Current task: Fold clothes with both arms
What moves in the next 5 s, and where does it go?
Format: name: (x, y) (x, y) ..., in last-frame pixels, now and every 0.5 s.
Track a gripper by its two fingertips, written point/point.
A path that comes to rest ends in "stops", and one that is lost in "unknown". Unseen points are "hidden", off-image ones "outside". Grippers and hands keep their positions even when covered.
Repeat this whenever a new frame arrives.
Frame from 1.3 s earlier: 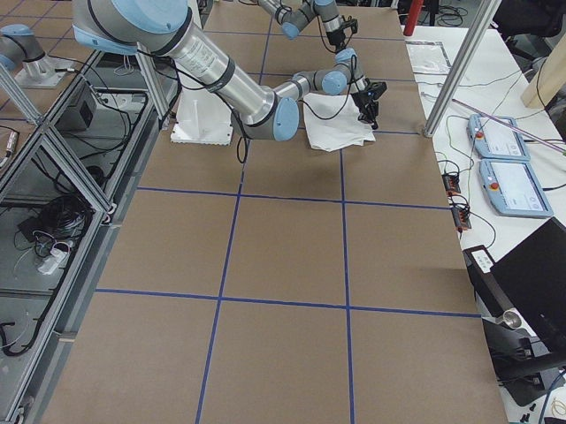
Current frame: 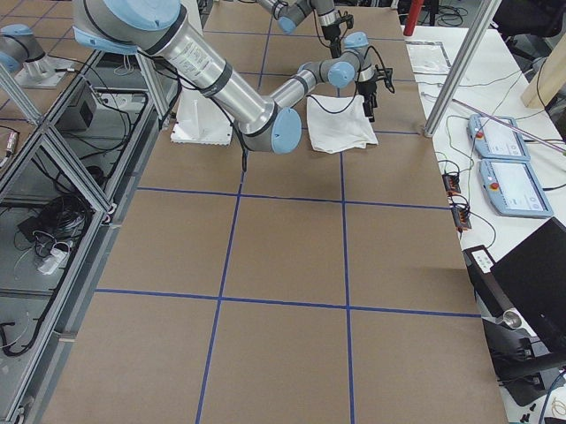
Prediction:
robot's left gripper: (340, 59)/(338, 67) (329, 32)/(323, 41) outside/(320, 4) outside outside outside stops
robot's right gripper: (375, 109)/(372, 122) (365, 128)/(367, 143) (351, 190)/(359, 210) (302, 254)/(303, 283) (284, 270)/(283, 300) (284, 274)/(282, 304) (283, 274)/(281, 304) (283, 271)/(281, 301) (285, 269)/(282, 300) stops

